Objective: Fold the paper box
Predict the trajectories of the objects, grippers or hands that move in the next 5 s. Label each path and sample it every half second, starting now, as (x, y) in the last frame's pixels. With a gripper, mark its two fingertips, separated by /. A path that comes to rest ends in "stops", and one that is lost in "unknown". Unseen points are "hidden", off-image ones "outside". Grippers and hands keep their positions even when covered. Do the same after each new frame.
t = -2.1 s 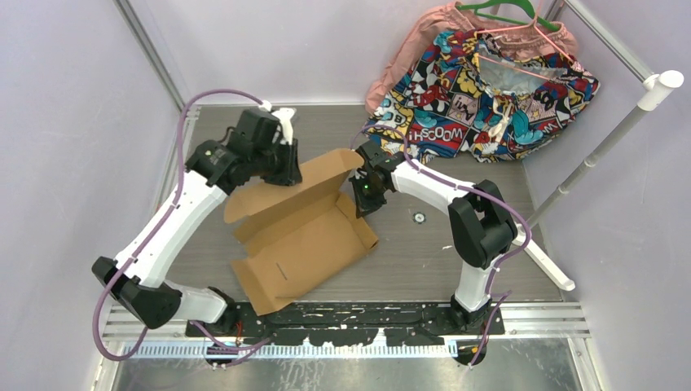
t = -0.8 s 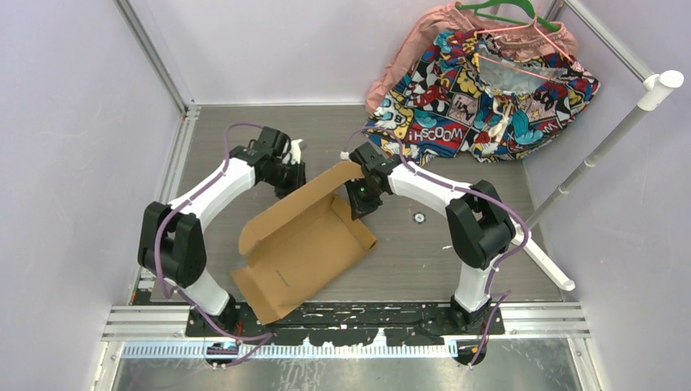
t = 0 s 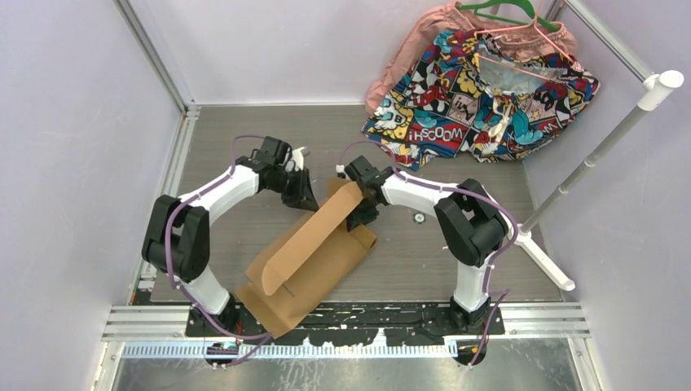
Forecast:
brown cardboard box: (308, 258) (307, 259) (307, 261) (310, 265) (314, 266) (316, 266) (317, 265) (319, 266) (321, 267) (329, 237) (330, 222)
robot's left gripper: (317, 210)/(319, 209) (327, 207)/(329, 206) (333, 207)/(334, 206) (339, 209)/(341, 208) (345, 209)/(347, 208) (347, 207)/(348, 206) (338, 206)/(340, 205) (340, 212)/(342, 211) (347, 211)/(348, 211) (348, 183)/(349, 182) (325, 162)/(327, 162)
robot's right gripper: (349, 230)/(356, 227) (349, 235)/(358, 232) (353, 235)/(361, 232) (357, 234)/(368, 230) (360, 235)/(369, 231) (363, 231)/(368, 230) (361, 227)/(365, 226) (364, 233)/(375, 229) (367, 232)/(372, 231) (371, 209)/(375, 209) (371, 202)/(399, 202)

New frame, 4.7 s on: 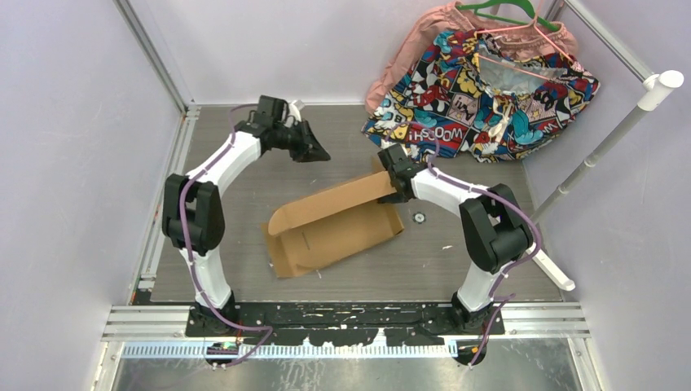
brown cardboard box: (333, 221) (328, 222) (326, 223) (326, 219) (323, 217) (319, 214) (317, 215) (316, 215) (315, 215) stops
robot's left gripper: (330, 159)/(331, 158) (325, 169)/(327, 168) (325, 172)/(326, 171) (326, 174)/(328, 173) (321, 170)/(322, 170) (313, 158)/(314, 158) (310, 158)/(318, 155) (320, 163)/(323, 161) (324, 166)/(324, 166) (324, 171)/(324, 170) (324, 172)/(324, 172)
robot's right gripper: (381, 201)/(392, 201) (367, 201)/(394, 203) (361, 199)/(386, 204) (361, 192)/(387, 195) (358, 195)/(386, 195) (352, 192)/(379, 191) (348, 196)/(376, 195) (347, 196)/(374, 195) (344, 196)/(371, 195) stops

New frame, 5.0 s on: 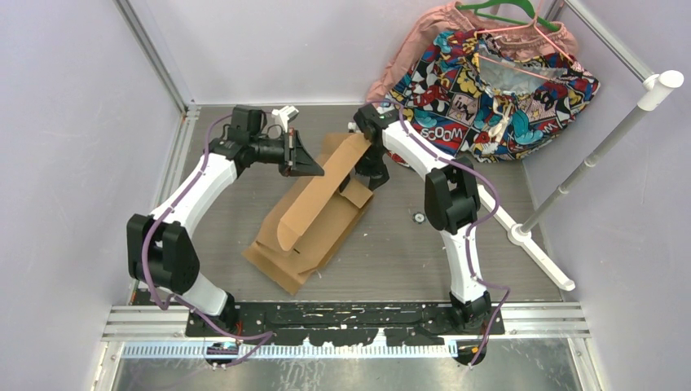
brown cardboard box: (310, 213) (308, 216) (310, 216) (314, 212) (322, 212) (330, 217) (338, 221) (340, 223) (333, 223) stops
robot's left gripper: (323, 173)/(324, 172) (311, 171)/(311, 170) (312, 159)/(312, 159) (310, 150)/(310, 150) (308, 149)/(308, 148) (310, 154)/(310, 153) (317, 157)/(317, 157) (321, 159)/(321, 159) stops
robot's right gripper: (341, 191)/(367, 192) (339, 196)/(363, 196) (336, 198)/(358, 192) (336, 197)/(358, 189) (338, 197)/(360, 188) (345, 192)/(367, 185) (357, 192)/(376, 187) (364, 195)/(379, 191) (360, 202)/(372, 198) (377, 213)/(383, 211) (383, 217)/(389, 216)

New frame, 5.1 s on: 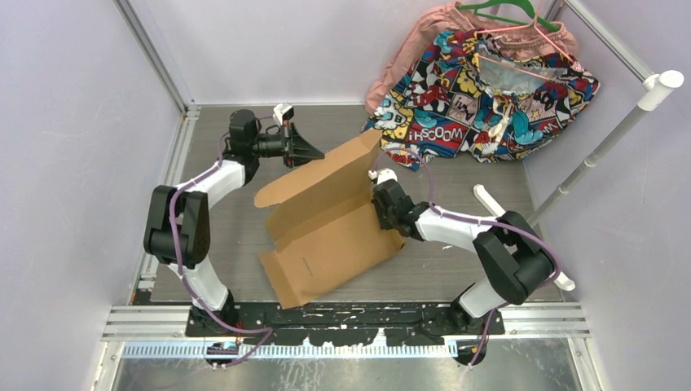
brown cardboard box: (328, 221) (326, 217) (324, 212) (322, 206) (322, 201) (320, 197) (318, 191) (322, 178) (323, 174) stops
robot's left gripper: (324, 156)/(324, 156) (325, 154)/(325, 154) (324, 138)/(324, 138) (326, 145)/(326, 145) (326, 137)/(325, 136) (323, 134)/(323, 132) (317, 131)/(317, 129) (275, 131)/(275, 127) (270, 160)/(270, 159) (265, 176)/(266, 176) (272, 183)/(272, 182)
robot's right gripper: (384, 217)/(386, 216) (382, 214)/(383, 214) (379, 209)/(381, 208) (378, 206)/(378, 206) (379, 204)/(380, 204) (377, 200)/(379, 199) (377, 197)/(378, 197) stops

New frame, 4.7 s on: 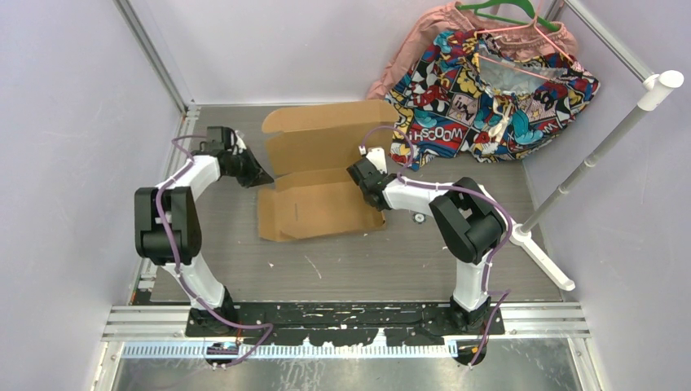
robot's left gripper: (271, 181)/(272, 180) (272, 183)/(272, 182) (280, 180)/(280, 180) (288, 192)/(288, 192) (294, 188)/(295, 187) (296, 183)/(296, 183) (286, 173)/(287, 173) (269, 183)/(270, 183) (271, 224)/(272, 224) (280, 226)/(280, 225) (285, 213)/(286, 212)

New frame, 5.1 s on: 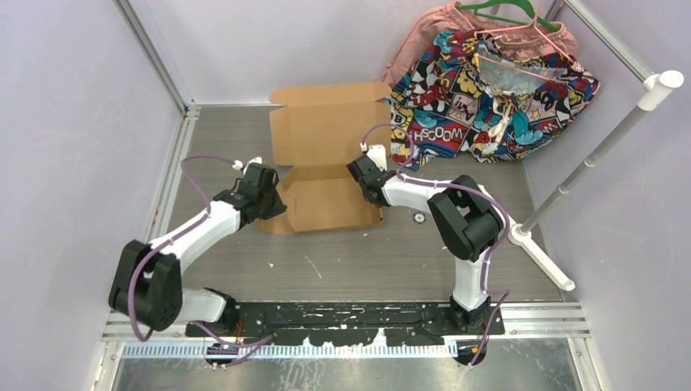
robot's left gripper: (281, 209)/(284, 208) (236, 205)/(246, 198) (239, 220)/(243, 217) (255, 207)/(258, 205) (267, 202)/(270, 200) (270, 204)/(272, 202) (271, 199)/(273, 197) (278, 195)/(280, 193) (287, 193)/(289, 191) (293, 192)/(296, 190) (293, 194)/(299, 192)

